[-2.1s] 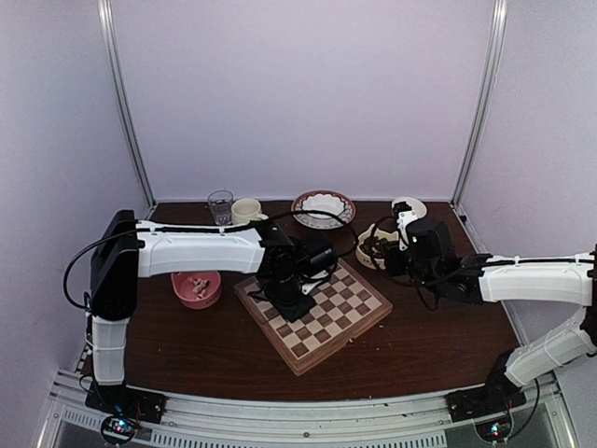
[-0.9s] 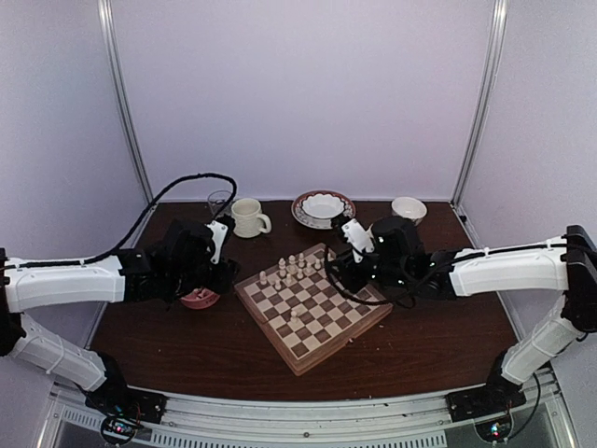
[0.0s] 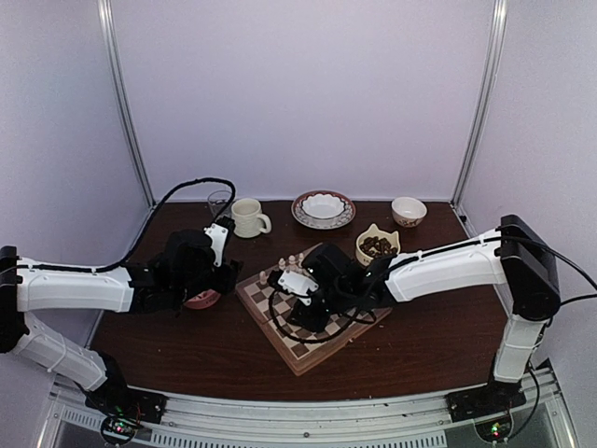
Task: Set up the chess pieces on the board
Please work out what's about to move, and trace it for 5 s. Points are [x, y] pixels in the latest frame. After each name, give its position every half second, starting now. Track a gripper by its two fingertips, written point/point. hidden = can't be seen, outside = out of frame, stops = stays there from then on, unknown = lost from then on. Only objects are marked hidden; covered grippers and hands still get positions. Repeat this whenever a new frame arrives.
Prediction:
white chess rook: hidden hidden hidden hidden [327, 241] hidden hidden hidden hidden [319, 252] [319, 252]
robot's left gripper: [223, 255]/[242, 264] [224, 255]/[244, 263] [225, 254]/[244, 263] [224, 253]/[244, 261] [225, 253]/[244, 262] [226, 254]/[245, 263] [227, 253]/[246, 262] [227, 254]/[246, 263] [226, 255]/[245, 263] [226, 255]/[245, 263] [200, 259]/[213, 260]
robot's right gripper: [288, 322]/[296, 308] [291, 320]/[295, 312] [292, 318]/[294, 314] [305, 290]/[308, 287] [328, 236]/[332, 234] [321, 241]/[324, 240] [319, 246]/[322, 244] [320, 248]/[323, 247] [318, 250]/[323, 248] [315, 245]/[323, 241] [321, 237]/[331, 232]

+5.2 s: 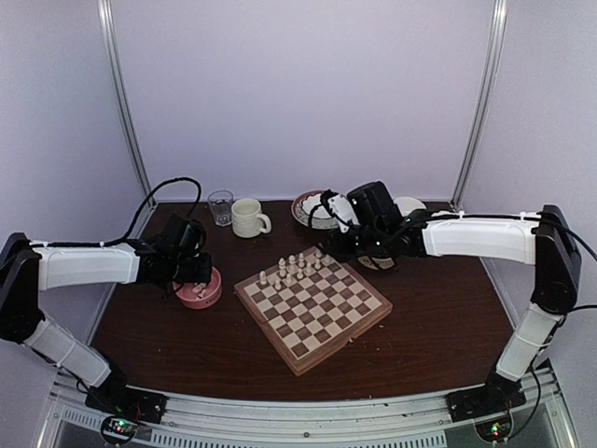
white chess bishop: [199, 283] hidden [199, 283] [197, 283] [194, 284] [188, 279] hidden [282, 290] [327, 320] [357, 336] [368, 343]
robot's left gripper: [197, 268]/[209, 268] [192, 282]/[204, 280] [187, 273]/[199, 268] [185, 284]/[195, 280] [189, 279]/[192, 278] [185, 261]/[188, 259] [219, 250]/[224, 250] [274, 275]/[277, 277] [283, 277]/[288, 281] [290, 286]/[298, 300] [315, 313]/[322, 333]
robot's right gripper: [322, 245]/[333, 239] [330, 273]/[339, 267] [329, 272]/[338, 266] [329, 272]/[337, 266] [330, 272]/[337, 266] [330, 272]/[338, 266] [334, 264]/[342, 259] [322, 289]/[327, 283] [318, 292]/[326, 285] [352, 319]/[364, 308] [376, 349]/[391, 338]

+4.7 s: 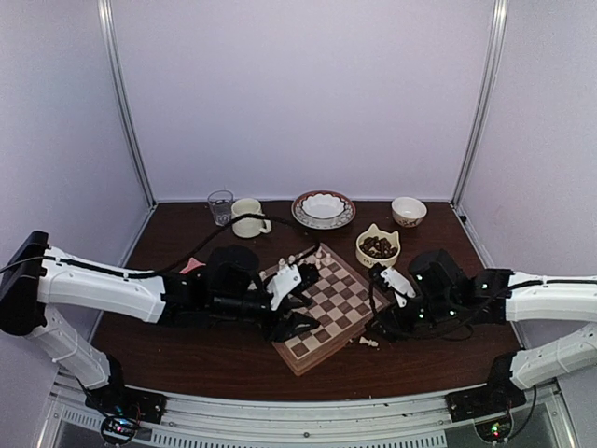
white chess bishop: [368, 343] [368, 343] [367, 343] [364, 343] hidden hidden [300, 298] hidden hidden hidden [311, 300]
robot's left gripper: [310, 304]/[318, 324] [312, 309]/[319, 329] [290, 290]/[301, 309] [290, 290]/[301, 309] [277, 277]/[290, 292] [275, 272]/[293, 291] [282, 282]/[296, 290] [292, 287]/[302, 292] [302, 292]/[308, 295] [307, 294]/[311, 296] [309, 295]/[310, 296]
robot's right gripper: [365, 329]/[378, 319] [373, 354]/[387, 342] [361, 354]/[373, 341] [366, 348]/[368, 346] [343, 318]/[345, 316] [306, 304]/[308, 301] [304, 308]/[306, 304] [302, 309]/[304, 305] [303, 307]/[305, 303] [306, 303]/[309, 299] [306, 307]/[317, 291]

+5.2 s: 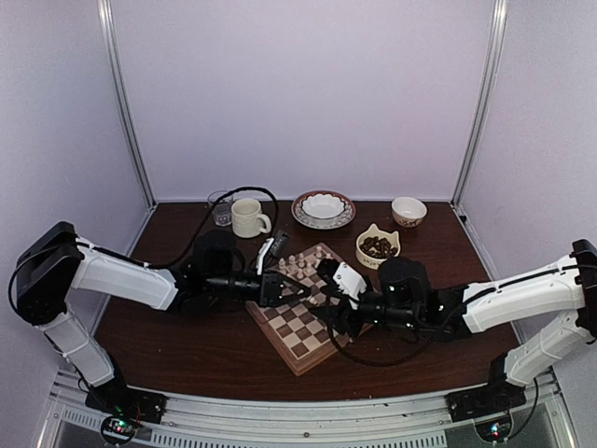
white chess bishop: [311, 300] [312, 290] [311, 288] [309, 287] [307, 285] [306, 284] [305, 284] [308, 286] [317, 291] [324, 295] hidden
robot's left gripper: [308, 292]/[309, 293] [309, 284]/[310, 285] [308, 283]/[308, 284] [306, 282]/[306, 283] [305, 282]/[304, 283] [304, 280]/[304, 280] [304, 278]/[303, 279] [298, 277]/[298, 282] [245, 245]/[258, 251] [211, 256]/[235, 261] [208, 257]/[233, 262]
robot's right gripper: [309, 311]/[320, 292] [308, 308]/[317, 289] [310, 296]/[318, 283] [308, 289]/[312, 281] [305, 294]/[308, 287] [304, 294]/[306, 289] [305, 290]/[306, 287] [307, 288]/[308, 286] [311, 259]/[313, 257] [337, 310]/[340, 307] [337, 317]/[339, 313]

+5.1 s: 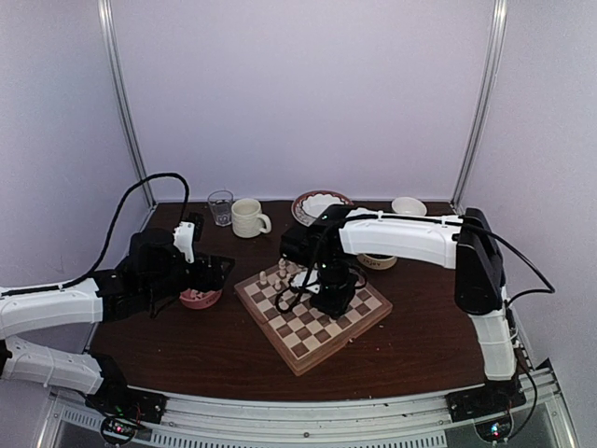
white chess bishop: hidden hidden [338, 319] hidden hidden hidden hidden hidden [271, 276] stops
robot's right gripper: [336, 317]/[339, 312] [332, 318]/[342, 302] [337, 314]/[347, 300] [332, 317]/[339, 307] [331, 318]/[337, 309] [334, 317]/[336, 314] [322, 301]/[324, 299] [282, 273]/[284, 271] [275, 270]/[277, 268] stops

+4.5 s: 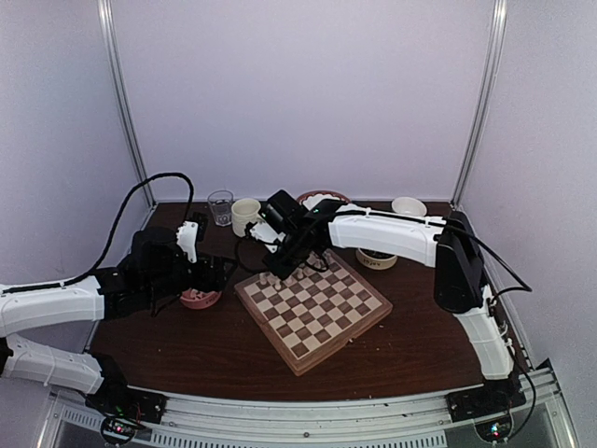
robot's right gripper: [274, 269]/[276, 266] [275, 272]/[277, 270] [274, 269]/[276, 267] [274, 272]/[276, 269] [273, 272]/[275, 270] [272, 273]/[276, 269] [273, 273]/[275, 270] [273, 273]/[275, 270] [272, 272]/[275, 269] [268, 271]/[275, 264] [268, 258]/[275, 251]

